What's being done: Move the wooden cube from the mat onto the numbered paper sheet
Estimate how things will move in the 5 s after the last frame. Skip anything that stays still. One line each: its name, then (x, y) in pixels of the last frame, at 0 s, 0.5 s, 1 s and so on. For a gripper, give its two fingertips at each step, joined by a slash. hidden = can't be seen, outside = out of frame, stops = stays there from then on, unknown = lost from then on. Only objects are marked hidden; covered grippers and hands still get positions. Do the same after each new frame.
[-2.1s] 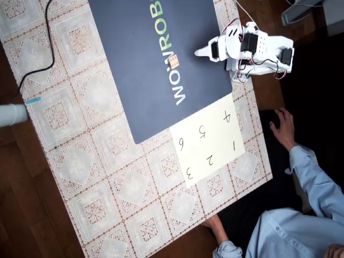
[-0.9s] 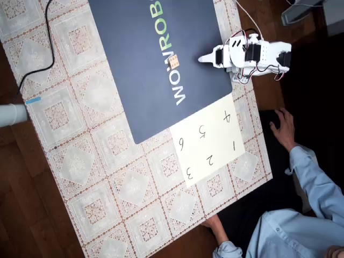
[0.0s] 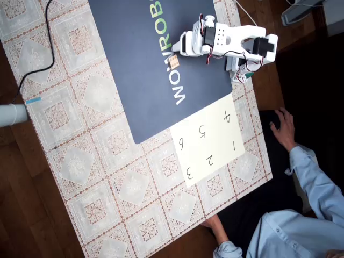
wooden cube: (173, 62) (173, 62) hidden hidden (197, 131) (186, 134) (180, 133) stops
gripper: (183, 51)/(175, 51) (179, 58)/(169, 59) (180, 64)/(175, 66) (181, 65)/(177, 68) (200, 128)/(198, 134) (189, 132)/(187, 137) (184, 133)/(181, 138) (186, 133)/(181, 140) (206, 133)/(202, 140) (212, 101)/(211, 103) (214, 85)/(214, 85)

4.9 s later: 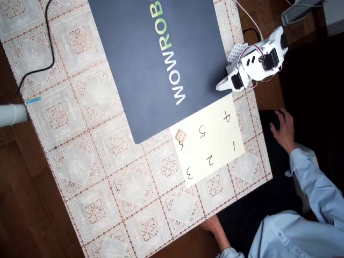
gripper: (215, 88)/(215, 89) (211, 76)/(211, 76) (208, 74)/(208, 74) (208, 70)/(208, 70) (208, 68)/(208, 68) (208, 69)/(208, 69) (208, 70)/(208, 70) (208, 71)/(208, 71) stops

